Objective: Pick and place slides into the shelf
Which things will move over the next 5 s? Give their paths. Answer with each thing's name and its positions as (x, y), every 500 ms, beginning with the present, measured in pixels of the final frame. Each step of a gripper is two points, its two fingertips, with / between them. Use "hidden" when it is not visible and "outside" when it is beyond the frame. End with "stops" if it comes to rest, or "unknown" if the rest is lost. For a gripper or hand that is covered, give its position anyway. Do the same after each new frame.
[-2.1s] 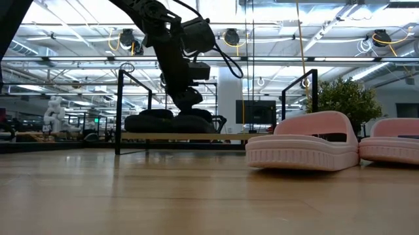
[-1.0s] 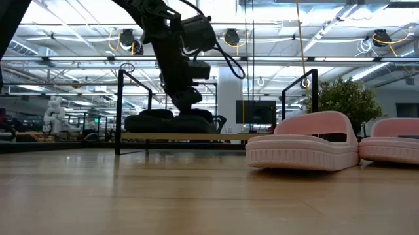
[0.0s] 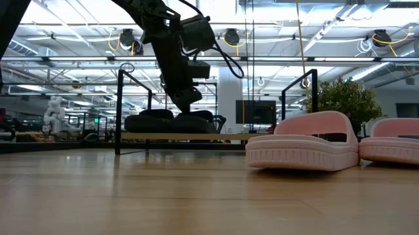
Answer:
robot's left gripper: (186, 114)/(187, 116) (181, 115)/(182, 116) (185, 110)/(185, 112) (185, 108)/(186, 109) (183, 108)/(184, 109) (180, 109)/(181, 110) (182, 110)/(182, 111) (182, 111)/(183, 112) (181, 109)/(183, 113) (186, 64)/(189, 66) (148, 14)/(153, 14)

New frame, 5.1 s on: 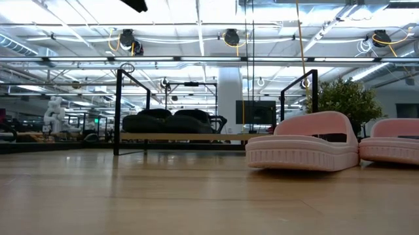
pink slide sandal: (305, 144) (305, 144) (305, 144) (305, 144) (305, 144) (305, 144) (305, 144) (306, 144) (310, 143) (311, 131) (276, 78)
robot's left gripper: (142, 13)/(147, 12) (137, 14)/(143, 13) (138, 14)/(142, 14) (137, 13)/(141, 14) stops
robot's right gripper: outside outside/(334, 1) (316, 25)/(317, 51) (327, 68)/(329, 76) (328, 74)/(329, 82) (335, 98)/(335, 102) (334, 106)/(336, 107) (328, 107)/(330, 107) (342, 128)/(345, 124) (343, 136)/(346, 132) (329, 130)/(329, 130)

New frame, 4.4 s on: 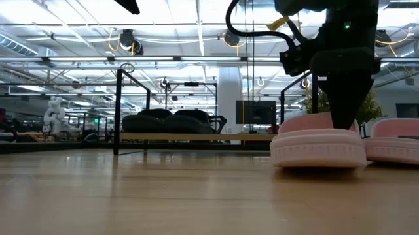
pink slide sandal: (318, 141) (283, 89) (247, 37) (231, 20) (235, 58) (233, 86) (231, 97) (233, 108) (234, 116) (232, 118) (228, 120)
robot's right gripper: (343, 136)/(346, 132) (336, 135)/(337, 134) (261, 43)/(261, 43) (235, 25)/(235, 25) (241, 68)/(241, 68) (238, 83)/(238, 83) (238, 89)/(238, 89) (241, 101)/(241, 101) (241, 110)/(241, 110) (237, 110)/(237, 110) (234, 115)/(234, 115)

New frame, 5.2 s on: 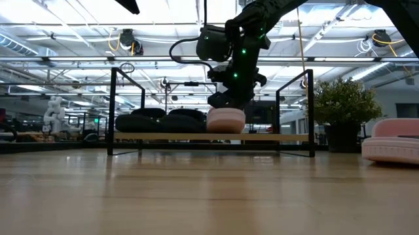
robot's right gripper: (234, 115)/(234, 115) (231, 119)/(234, 117) (228, 121)/(234, 118) (225, 123)/(234, 118) (224, 116)/(235, 112) (223, 113)/(233, 110) (220, 75)/(230, 76) (269, 25)/(272, 38) (360, 28)/(365, 37) (415, 76)/(416, 74) outside

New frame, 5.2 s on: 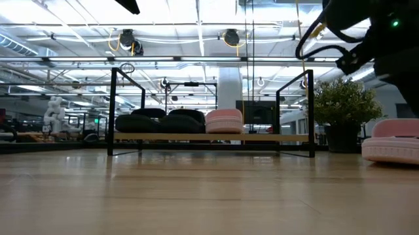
pink slide sandal: (402, 143) (403, 142) (407, 141) (407, 132) (392, 90) (363, 41) (314, 22) (291, 38) (268, 55) (257, 65) (263, 69)
robot's right gripper: outside outside outside outside (399, 83)/(399, 83) (397, 41)/(397, 41) (320, 0)/(320, 0) (263, 12)/(263, 12) (252, 60)/(252, 60) (256, 65)/(256, 65) (269, 66)/(269, 66)

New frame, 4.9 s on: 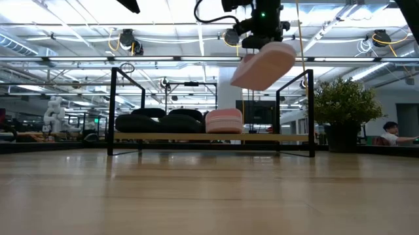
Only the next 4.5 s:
pink slide sandal: (263, 66) (261, 80) (262, 93) (270, 103) (270, 108) (270, 108) (267, 110) (272, 117) (269, 121) (268, 122)
robot's right gripper: (269, 66)/(269, 66) (266, 77)/(266, 77) (266, 84)/(266, 84) (279, 97)/(279, 97) (277, 100)/(277, 100) (277, 102)/(277, 102) (274, 103)/(274, 103) (281, 111)/(281, 111) (276, 113)/(276, 113) (274, 116)/(274, 116)

